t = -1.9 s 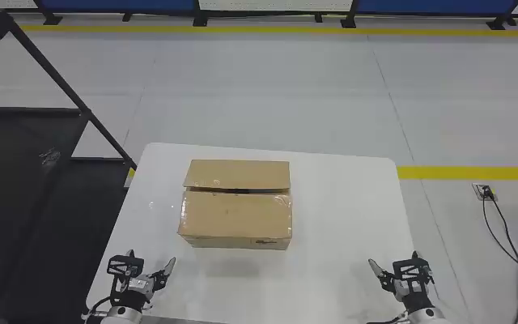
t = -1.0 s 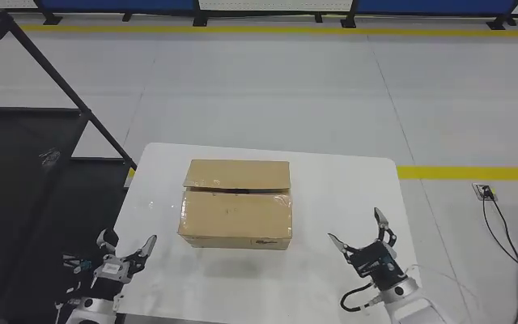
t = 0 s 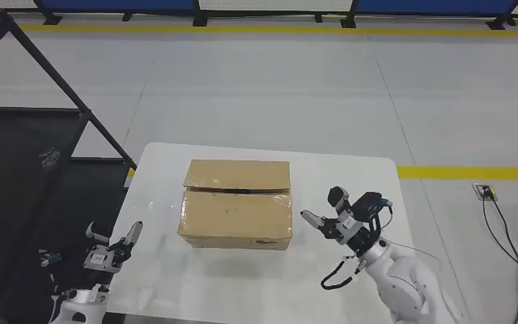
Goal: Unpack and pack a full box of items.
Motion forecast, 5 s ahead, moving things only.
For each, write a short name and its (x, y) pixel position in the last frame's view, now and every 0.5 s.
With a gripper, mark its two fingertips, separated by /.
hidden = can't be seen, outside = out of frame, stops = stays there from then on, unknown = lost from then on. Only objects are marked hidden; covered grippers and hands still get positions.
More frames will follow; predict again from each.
brown cardboard box: (236, 205) (236, 205) (236, 205) (236, 205) (236, 205) (240, 206) (251, 212) (259, 220) (266, 224) stops
robot's left gripper: (98, 222)/(142, 224) (98, 224)/(139, 230) (100, 223)/(139, 226) (100, 220)/(140, 223) (101, 220)/(141, 222) (107, 220)/(146, 222) (118, 215)/(157, 221) (124, 215)/(164, 223) (130, 218)/(173, 227) (138, 220)/(180, 232) (163, 224)/(203, 240)
robot's right gripper: (300, 215)/(333, 189) (302, 205)/(324, 188) (298, 197)/(311, 187) (287, 194)/(293, 192) (283, 198)/(285, 198) (289, 202)/(289, 202) (300, 216)/(300, 216) (307, 230)/(308, 230) (318, 233)/(319, 232) (339, 227)/(339, 216) (353, 236)/(344, 221)

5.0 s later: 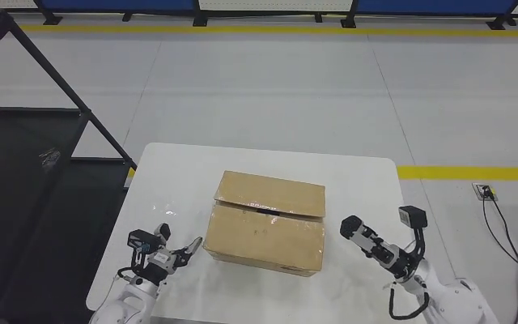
robot's left gripper: (163, 224)/(203, 240) (175, 229)/(214, 248) (162, 224)/(203, 234) (175, 225)/(216, 240) (158, 218)/(198, 228) (169, 224)/(200, 261) (183, 247)/(208, 295) (185, 248)/(210, 295) (189, 248)/(214, 296) (188, 250)/(214, 297) (191, 249)/(218, 294)
robot's right gripper: (353, 236)/(344, 221) (340, 235)/(336, 225) (334, 233)/(331, 224) (329, 233)/(325, 224) (336, 261)/(320, 235) (322, 318)/(307, 270) (332, 308)/(308, 265) (366, 261)/(323, 232) (366, 228)/(321, 218) (368, 196)/(321, 205) (347, 203)/(320, 226)

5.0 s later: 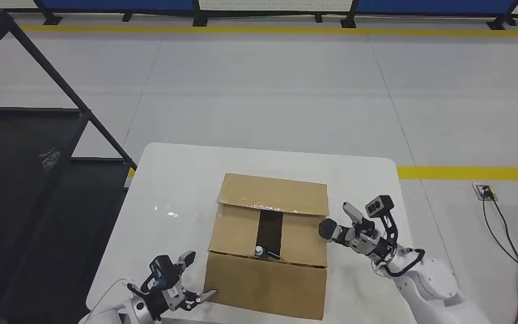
robot's left gripper: (191, 249)/(218, 294) (191, 248)/(218, 292) (193, 248)/(219, 293) (193, 248)/(220, 291) (193, 250)/(222, 293) (193, 252)/(222, 295) (193, 252)/(222, 295) (189, 253)/(219, 293) (189, 260)/(222, 300) (191, 263)/(224, 303) (154, 266)/(193, 304)
robot's right gripper: (347, 203)/(320, 226) (349, 176)/(320, 204) (348, 166)/(319, 195) (343, 152)/(315, 181) (346, 134)/(318, 161) (346, 130)/(319, 157) (346, 130)/(319, 157) (340, 125)/(316, 154) (326, 128)/(312, 160) (323, 129)/(311, 162) (298, 156)/(285, 190)

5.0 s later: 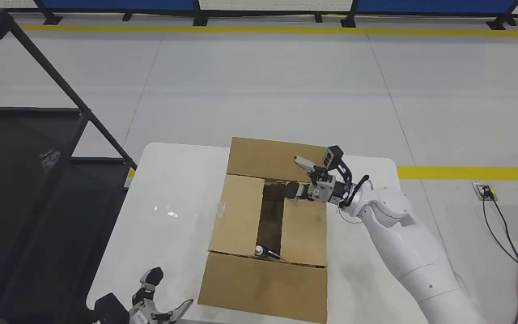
robot's left gripper: (154, 266)/(193, 304) (139, 273)/(175, 308) (130, 262)/(165, 291) (136, 262)/(171, 293) (155, 249)/(192, 285) (174, 227)/(216, 258) (162, 220)/(205, 242) (140, 226)/(182, 240) (127, 233)/(167, 242) (156, 233)/(196, 257) (158, 217)/(201, 234)
robot's right gripper: (298, 156)/(285, 190) (288, 166)/(280, 198) (253, 191)/(269, 212) (251, 180)/(258, 205) (238, 166)/(242, 193) (219, 156)/(224, 184) (214, 162)/(221, 189) (229, 162)/(230, 186) (240, 171)/(239, 188) (219, 171)/(226, 189) (196, 181)/(209, 194)

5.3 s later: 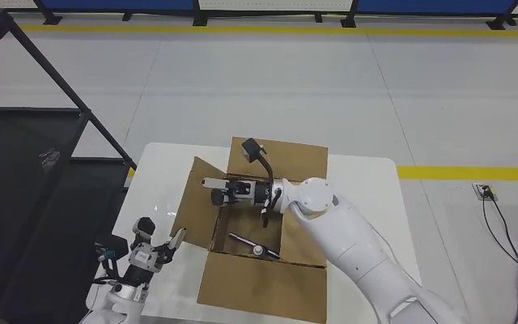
robot's left gripper: (144, 218)/(186, 230) (136, 232)/(174, 237) (142, 231)/(179, 239) (128, 213)/(171, 233) (188, 208)/(230, 242) (216, 205)/(255, 235) (216, 205)/(255, 235) (224, 200)/(254, 212) (253, 209)/(279, 221) (269, 217)/(295, 215) (287, 222)/(310, 214)
robot's right gripper: (205, 181)/(214, 194) (239, 172)/(236, 183) (257, 187)/(249, 193) (270, 187)/(260, 193) (320, 205)/(303, 200) (353, 208)/(330, 203) (353, 208)/(330, 203) (387, 218)/(360, 205) (396, 230)/(372, 215) (411, 221)/(382, 210) (427, 221)/(395, 210)

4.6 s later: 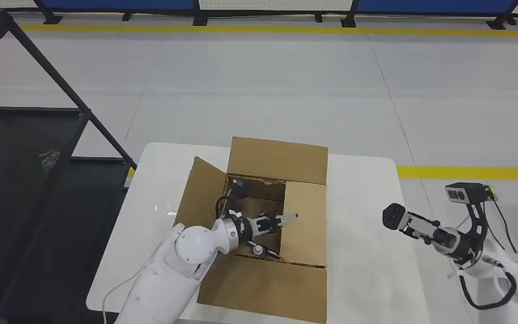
robot's left gripper: (273, 220)/(298, 215) (289, 217)/(312, 211) (308, 207)/(331, 209) (334, 214)/(364, 219) (344, 222)/(379, 225) (347, 217)/(381, 219) (335, 185)/(363, 186) (239, 177)/(246, 180) (202, 194)/(199, 199) (168, 192)/(154, 191) (156, 193)/(140, 192)
robot's right gripper: (413, 222)/(384, 211) (431, 221)/(397, 210) (457, 214)/(415, 203) (499, 215)/(447, 203) outside/(464, 203) outside/(478, 197) (509, 200)/(456, 189) (368, 217)/(375, 190) (334, 221)/(353, 192) (278, 227)/(306, 196) (266, 226)/(295, 196)

